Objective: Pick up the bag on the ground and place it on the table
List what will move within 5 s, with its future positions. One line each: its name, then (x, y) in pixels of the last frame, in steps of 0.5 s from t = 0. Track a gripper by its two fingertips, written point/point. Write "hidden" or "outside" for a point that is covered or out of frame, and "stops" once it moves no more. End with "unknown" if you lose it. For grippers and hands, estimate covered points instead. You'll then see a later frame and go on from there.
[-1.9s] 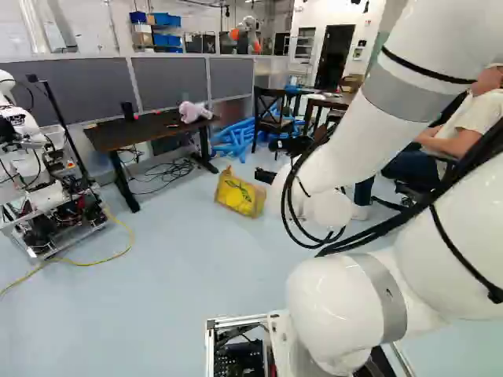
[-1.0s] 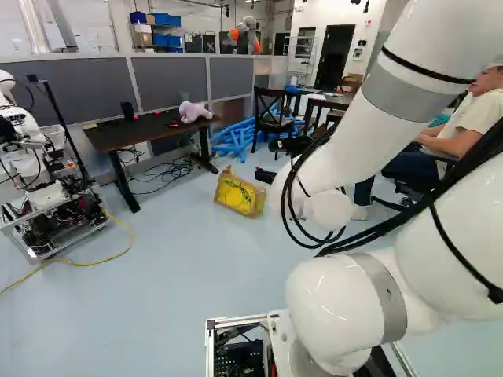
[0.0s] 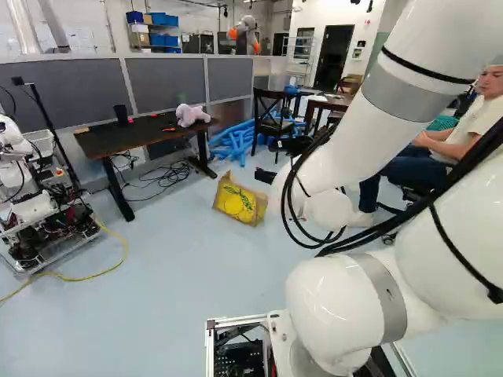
brown paper bag with yellow lemon print: (240, 201) (240, 208) (241, 218) (250, 228) (257, 241) (258, 250) (257, 257) (256, 262) stops
black robot gripper with orange fingertips: (257, 170)/(286, 173) (257, 170)/(286, 173) (257, 170)/(286, 173) (257, 170)/(286, 173) (257, 170)/(286, 173) (257, 170)/(285, 172) (256, 168)/(284, 170) (256, 169)/(283, 170) (255, 174)/(281, 174) (253, 179)/(279, 179) (251, 185)/(275, 184)

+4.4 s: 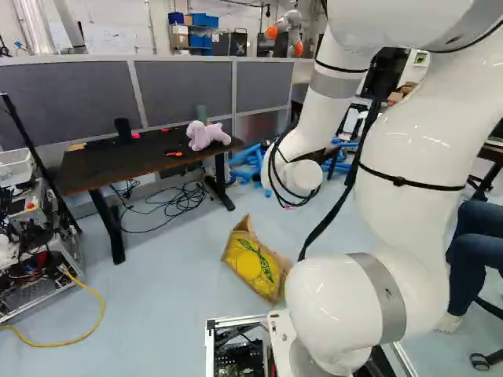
black robot gripper with orange fingertips: (254, 177)/(280, 177) (251, 184)/(276, 183) (249, 190)/(272, 188) (245, 197)/(268, 194) (238, 210)/(260, 204) (231, 223)/(252, 216) (234, 230)/(254, 222) (237, 236)/(255, 228) (240, 243)/(257, 233) (240, 248)/(257, 239) (243, 253)/(260, 243)

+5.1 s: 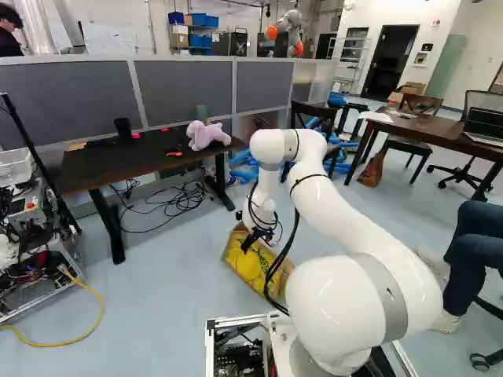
black robot gripper with orange fingertips: (244, 254)/(260, 243) (245, 259)/(261, 248) (247, 265)/(263, 253) (251, 266)/(262, 257) (255, 263)/(259, 259) (256, 259)/(258, 258) (256, 256)/(258, 255) stops

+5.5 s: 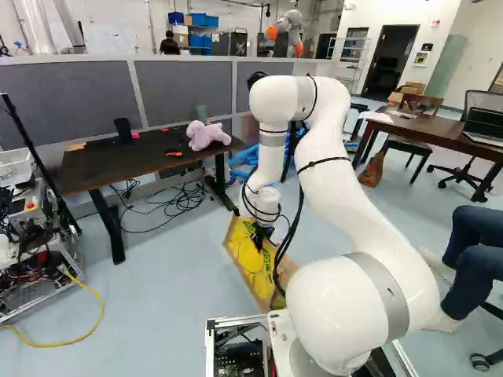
brown paper bag with yellow lemon print: (262, 262) (264, 261) (266, 258) (266, 254) (267, 249) (268, 243) (269, 235) (268, 224) (268, 216) (269, 209) (271, 201)
black robot gripper with orange fingertips: (259, 254)/(261, 252) (261, 251)/(263, 250) (263, 247)/(265, 245) (263, 242)/(265, 240) (263, 237)/(266, 236) (264, 233)/(266, 231) (265, 225)/(267, 224) (265, 215)/(267, 214) (264, 208)/(266, 207) (264, 201)/(266, 199) (264, 193)/(266, 192)

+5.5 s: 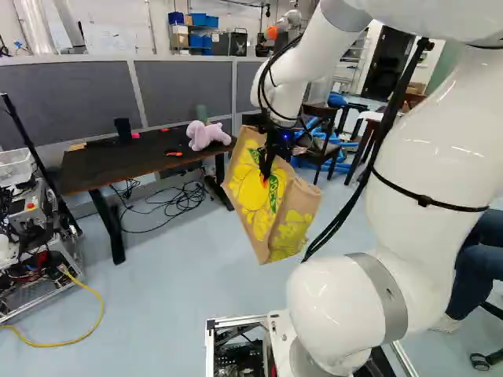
brown paper bag with yellow lemon print: (272, 194) (273, 188) (274, 180) (277, 168) (277, 155) (278, 149) stops
black robot gripper with orange fingertips: (264, 186)/(266, 185) (263, 180)/(266, 178) (264, 172)/(266, 170) (266, 161)/(269, 159) (266, 149)/(268, 147) (266, 142)/(269, 141) stops

